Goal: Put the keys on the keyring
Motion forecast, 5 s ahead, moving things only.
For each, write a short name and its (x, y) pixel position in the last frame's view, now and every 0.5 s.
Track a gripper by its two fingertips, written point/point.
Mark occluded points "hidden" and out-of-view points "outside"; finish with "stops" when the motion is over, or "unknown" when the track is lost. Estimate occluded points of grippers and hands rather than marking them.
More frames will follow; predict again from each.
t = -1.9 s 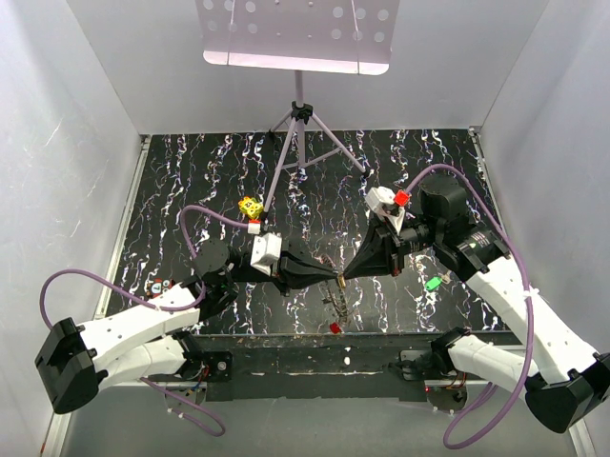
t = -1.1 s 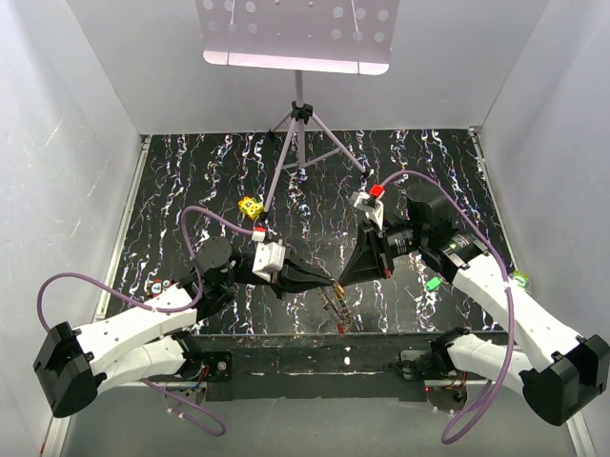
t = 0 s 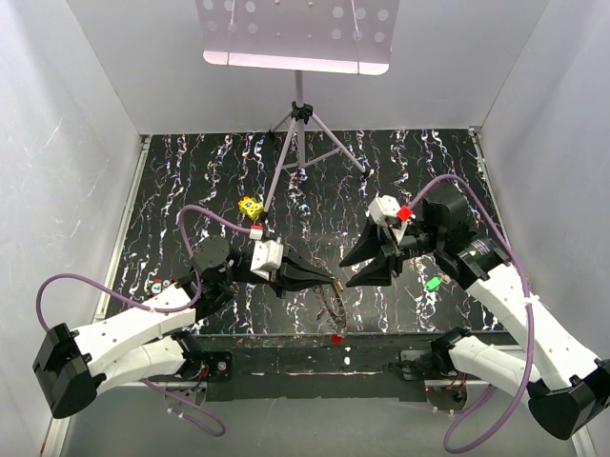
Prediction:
large metal keyring disc: (330, 297) (334, 292) (335, 291) (343, 288) (349, 286) (349, 289) (342, 290) (336, 292) stops
key with yellow tag: (338, 286) (336, 282) (338, 281) (346, 278) (354, 275) (353, 276) (347, 278) (341, 280) stops
key with red tag: (336, 338) (340, 329) (345, 328) (349, 324) (352, 322) (351, 328) (337, 330) (324, 332) (322, 333) (343, 330) (342, 329)
robot's left gripper: (334, 277)/(334, 280) (335, 274)/(334, 276) (334, 272)/(334, 275) (325, 251)/(329, 278) (338, 254)/(341, 272) (346, 258)/(347, 271) (348, 263)/(349, 271) (347, 266)/(347, 268) (335, 273)/(335, 275) stops
robot's right gripper: (344, 283)/(338, 266) (337, 279)/(333, 270) (333, 272)/(333, 272) (341, 271)/(341, 271) (350, 269)/(350, 269) (349, 268)/(349, 268) (349, 267)/(349, 267) (349, 274)/(348, 262) (355, 294)/(349, 272) (349, 283)/(343, 268) (341, 277)/(339, 271)

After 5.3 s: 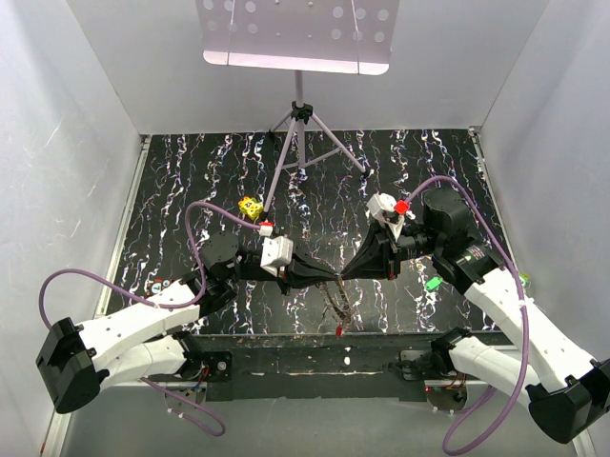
large metal keyring disc: (335, 292) (337, 292) (335, 294) (333, 296) (331, 295) (315, 265) (272, 244) (233, 282) (230, 290) stops
key with yellow tag: (340, 281) (338, 283) (339, 282) (340, 281) (340, 279) (321, 253) (281, 233) (249, 253) (239, 259) stops
key with red tag: (339, 330) (337, 332) (330, 333) (323, 334) (319, 335) (324, 334) hidden (246, 309) (241, 317) stops
robot's left gripper: (338, 275)/(338, 277) (337, 275)/(337, 277) (337, 275)/(336, 278) (337, 274)/(336, 277) (335, 280)/(335, 282) (324, 227)/(324, 229) (262, 224)/(263, 225) (232, 252)/(239, 251) (273, 214)/(293, 213) (315, 221)/(304, 224) (309, 245)/(296, 275)
robot's right gripper: (340, 274)/(340, 274) (341, 277)/(341, 274) (341, 276)/(341, 276) (338, 276)/(338, 276) (342, 272)/(341, 267) (365, 256)/(370, 234) (379, 257)/(391, 239) (380, 257)/(392, 240) (379, 282)/(377, 255) (379, 303)/(370, 269) (376, 314)/(367, 279)

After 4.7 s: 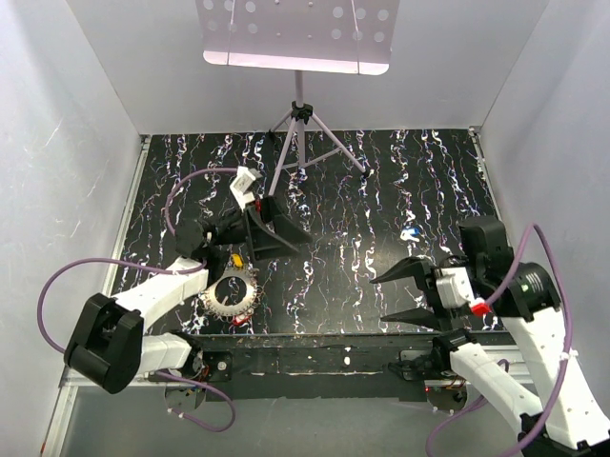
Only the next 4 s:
robot's left gripper: (312, 238)/(300, 251) (307, 243)/(297, 277) (303, 242)/(306, 294) (322, 249)/(325, 290) (320, 249)/(324, 274) (272, 199)/(307, 232) (241, 217)/(278, 224) (225, 215)/(261, 221) (229, 214)/(265, 220)
robot's right gripper: (380, 316)/(370, 282) (375, 313)/(367, 278) (373, 308)/(366, 274) (373, 300)/(370, 265) (372, 279)/(377, 242) (380, 237)/(403, 218) (406, 222)/(437, 210) (416, 217)/(450, 206) (409, 223)/(440, 211)

